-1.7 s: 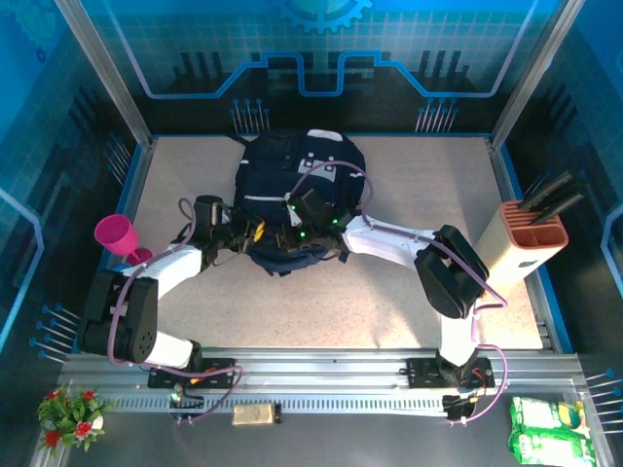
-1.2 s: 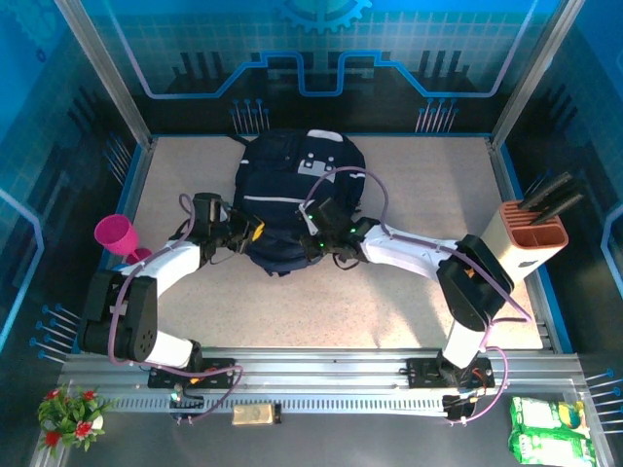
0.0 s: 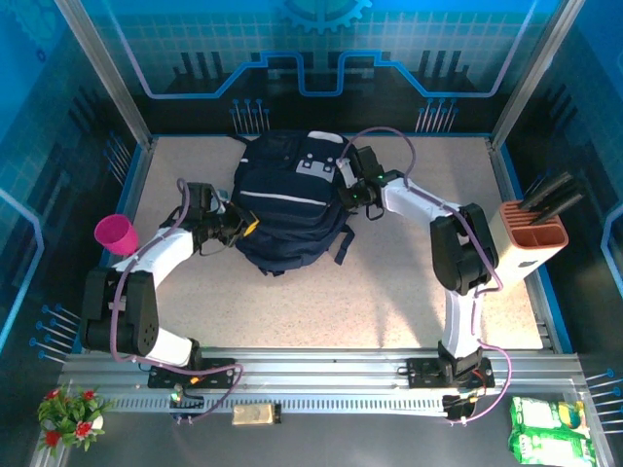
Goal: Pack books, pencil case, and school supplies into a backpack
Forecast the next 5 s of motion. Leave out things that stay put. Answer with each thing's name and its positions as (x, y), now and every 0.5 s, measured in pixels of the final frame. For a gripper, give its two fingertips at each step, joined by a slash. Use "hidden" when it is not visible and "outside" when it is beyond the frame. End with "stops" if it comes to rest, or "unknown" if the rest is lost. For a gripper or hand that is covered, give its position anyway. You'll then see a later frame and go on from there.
navy blue backpack: (294, 198) (294, 198) (293, 198) (293, 198) (296, 199) (302, 199) (308, 199) (314, 199) stops
left gripper: (259, 221)/(257, 225) (258, 221)/(256, 225) (257, 222)/(255, 226) (256, 222)/(254, 226) (256, 222)/(254, 226) (259, 221)/(257, 226) (264, 220)/(262, 226) (270, 218)/(267, 227) (284, 218)/(283, 226) (306, 227)/(305, 233) (317, 241)/(314, 245)
right gripper: (342, 199)/(344, 204) (330, 197)/(332, 203) (318, 195)/(319, 201) (309, 200)/(310, 206) (309, 217)/(310, 223) (310, 230)/(312, 235) (309, 237)/(311, 241) (309, 243)/(311, 247) (319, 231)/(320, 236) (331, 220)/(331, 226) (336, 220)/(335, 226)

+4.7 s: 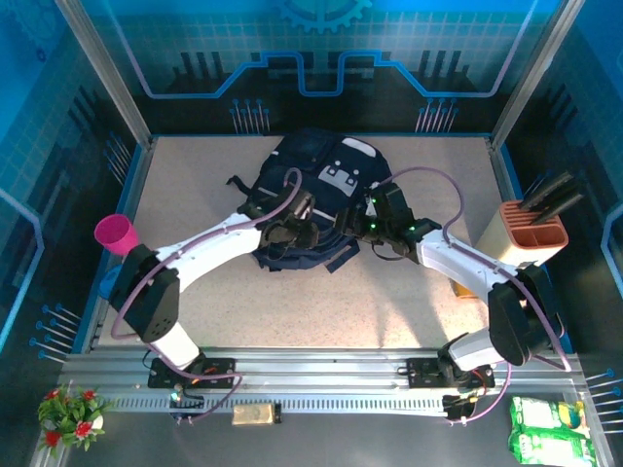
navy blue backpack: (317, 199) (317, 199) (317, 199) (321, 202) (324, 203) (328, 203) (333, 202) (339, 202) stops
left gripper: (317, 236)/(315, 241) (316, 244)/(313, 248) (318, 243)/(315, 247) (328, 243)/(326, 247) (317, 241)/(315, 245) (293, 238)/(293, 242) (311, 238)/(310, 242) (330, 241)/(328, 245) (324, 242)/(322, 246) (315, 232)/(314, 235) (304, 219)/(304, 223)
right gripper: (336, 220)/(335, 226) (337, 220)/(336, 226) (346, 221)/(346, 228) (345, 224)/(352, 235) (348, 224)/(351, 229) (362, 215)/(367, 223) (369, 211)/(378, 227) (363, 217)/(370, 232) (361, 219)/(364, 224) (359, 216)/(361, 220) (363, 219)/(368, 224)

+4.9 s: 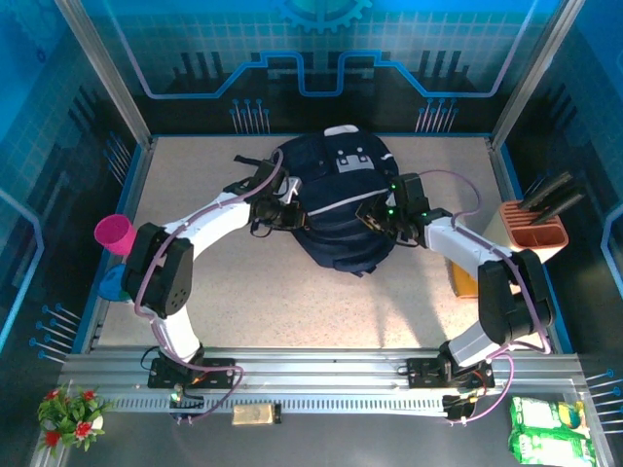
small orange notebook: (467, 278) (467, 278) (467, 278) (463, 278) (438, 269) (438, 268) (439, 267) (424, 253) (362, 214) (349, 219) (352, 218)
left gripper: (308, 221)/(308, 225) (288, 213)/(288, 218) (268, 205)/(269, 211) (267, 205)/(268, 211) (267, 205)/(268, 211) (267, 205)/(268, 211) (267, 205)/(268, 211) (273, 205)/(274, 211) (317, 207)/(317, 214) (340, 216)/(340, 224) (342, 216)/(341, 224)
right gripper: (356, 214)/(358, 218) (388, 237)/(405, 250) (420, 260)/(452, 282) (428, 266)/(458, 289) (406, 262)/(435, 280) (410, 261)/(438, 264) (419, 261)/(435, 264) (419, 246)/(424, 248) (369, 207)/(369, 213) (353, 211)/(352, 219) (354, 214)/(354, 220)

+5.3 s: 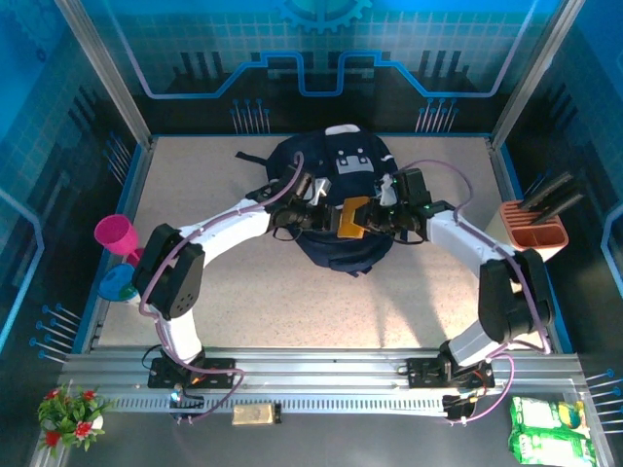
small orange notebook: (354, 217) (399, 211) (418, 215) (414, 219) (401, 223) (374, 215) (364, 208) (363, 205) (360, 202) hidden hidden
left gripper: (343, 216)/(342, 224) (351, 224)/(348, 230) (359, 229)/(355, 234) (358, 224)/(355, 228) (355, 215)/(352, 220) (354, 207)/(351, 212) (353, 205)/(350, 209) (352, 202)/(349, 207) (352, 199)/(349, 204) (352, 197)/(350, 203) (335, 193)/(335, 200)
right gripper: (354, 215)/(354, 221) (397, 213)/(396, 219) (414, 218)/(413, 224) (410, 222)/(409, 228) (398, 224)/(397, 230) (375, 213)/(374, 219) (366, 203)/(368, 212) (364, 202)/(367, 211) (361, 203)/(361, 209) (356, 205)/(356, 210) (367, 212)/(368, 218)

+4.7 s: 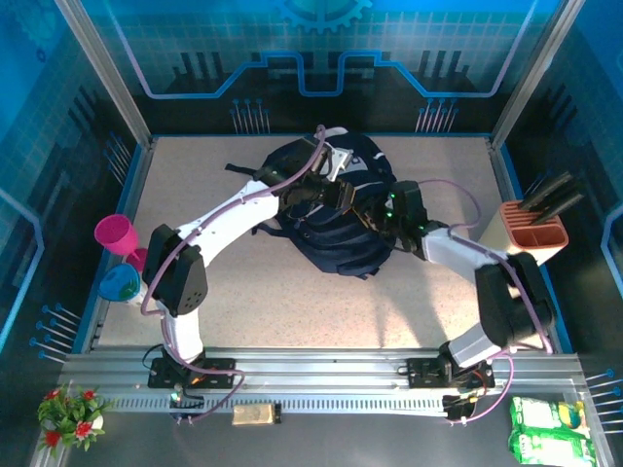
navy blue backpack: (335, 200) (336, 200) (336, 200) (337, 200) (344, 201) (352, 201) stops
left gripper: (352, 197)/(350, 202) (324, 191)/(324, 198) (303, 197)/(291, 208) (306, 202)/(304, 207) (314, 202)/(312, 207) (321, 202)/(319, 207) (326, 202)/(324, 207) (327, 202)/(325, 207) (329, 203)/(327, 208) stops
right gripper: (353, 206)/(354, 211) (377, 216)/(377, 222) (362, 227)/(361, 233) (349, 226)/(349, 232) (337, 222)/(335, 228) (324, 219)/(322, 224) (317, 217)/(315, 221) (320, 216)/(318, 220) (330, 221)/(328, 225) (343, 228)/(342, 233) (347, 233)/(347, 238)

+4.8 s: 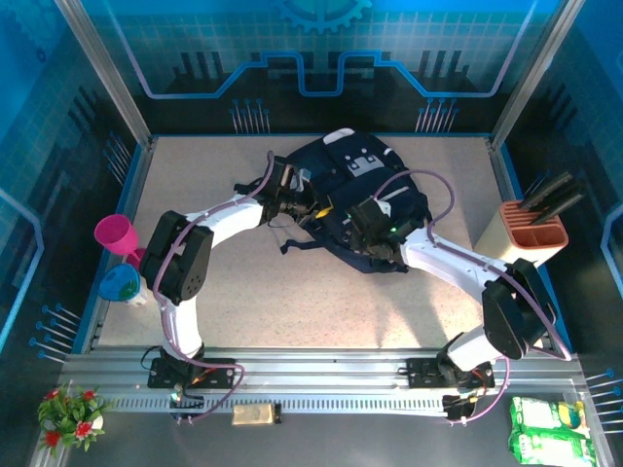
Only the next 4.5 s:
navy blue backpack: (355, 200) (354, 200) (354, 200) (354, 200) (351, 199) (346, 197) (328, 198) (318, 198) stops
left gripper: (333, 205)/(330, 209) (332, 205)/(329, 209) (332, 205)/(329, 209) (330, 204)/(328, 208) (324, 203)/(322, 207) (309, 195)/(302, 203) (286, 198)/(278, 212) (276, 207)/(271, 216) (276, 207)/(274, 212) (278, 208)/(276, 212)
right gripper: (349, 231)/(348, 235) (346, 235)/(346, 241) (341, 240)/(342, 246) (342, 239)/(343, 245) (349, 243)/(350, 250) (347, 238)/(349, 245) (312, 230)/(314, 238) (292, 231)/(293, 236) (326, 235)/(327, 239) (354, 227)/(355, 231)

